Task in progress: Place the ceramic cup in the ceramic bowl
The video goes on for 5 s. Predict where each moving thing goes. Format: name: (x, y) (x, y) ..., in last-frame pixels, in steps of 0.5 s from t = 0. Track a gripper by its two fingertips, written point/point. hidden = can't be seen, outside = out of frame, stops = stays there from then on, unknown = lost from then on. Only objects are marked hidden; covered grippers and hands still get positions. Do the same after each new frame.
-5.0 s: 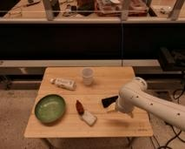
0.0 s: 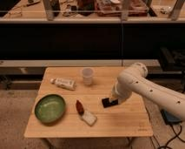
robot's right gripper: (120, 102)/(108, 100) (120, 99)/(108, 98) (119, 98)/(107, 97) (119, 97)/(107, 96) (118, 95)/(106, 94) (116, 90)/(104, 90) (115, 90)/(103, 90) (113, 84)/(101, 84) (113, 82)/(101, 83) (109, 82)/(97, 83) (110, 79)/(98, 80)

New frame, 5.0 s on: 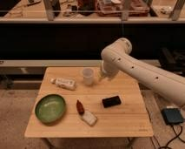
robot's right gripper: (110, 79)/(98, 80) (107, 78)/(95, 77) (108, 78)/(96, 77) (105, 76)/(93, 75) (106, 75)/(94, 74) (105, 73)/(93, 71) (104, 75)/(92, 73) (104, 74)/(93, 71) (101, 74)/(90, 70) (101, 76)/(91, 71) (100, 76)/(90, 70)

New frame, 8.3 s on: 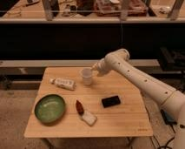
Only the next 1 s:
robot's right gripper: (98, 75)/(90, 69) (97, 75)/(89, 68) (99, 76)/(86, 67)

